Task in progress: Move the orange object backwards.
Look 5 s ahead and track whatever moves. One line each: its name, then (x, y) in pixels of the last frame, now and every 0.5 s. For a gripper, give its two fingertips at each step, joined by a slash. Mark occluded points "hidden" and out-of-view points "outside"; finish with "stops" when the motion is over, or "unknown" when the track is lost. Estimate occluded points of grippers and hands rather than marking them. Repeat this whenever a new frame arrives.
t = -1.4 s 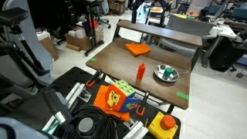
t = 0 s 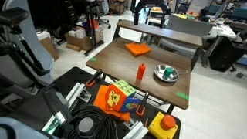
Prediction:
orange squeeze bottle: (141, 72) (141, 72) (141, 72) (141, 72) (141, 72) (141, 72) (141, 72) (142, 71) (145, 68) (146, 52) (154, 44)
gripper: (161, 28)/(137, 26) (163, 41)/(142, 39) (162, 59)/(143, 57) (157, 64)/(140, 62) (149, 62)/(136, 60) (149, 66)/(135, 64) (150, 69)/(136, 67) (149, 73)/(138, 73) (147, 72)/(141, 72) (147, 54)/(142, 53) (155, 45)/(151, 43)

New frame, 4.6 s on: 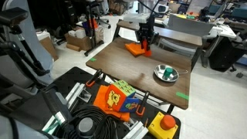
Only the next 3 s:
orange squeeze bottle: (147, 48) (155, 43) (161, 54) (162, 54) (160, 56) stops
gripper: (148, 50)/(143, 49) (156, 46)/(152, 43) (160, 57)/(158, 54) (161, 56)/(159, 53) (160, 58)/(157, 55) (161, 57)/(158, 53) (166, 35)/(159, 28)

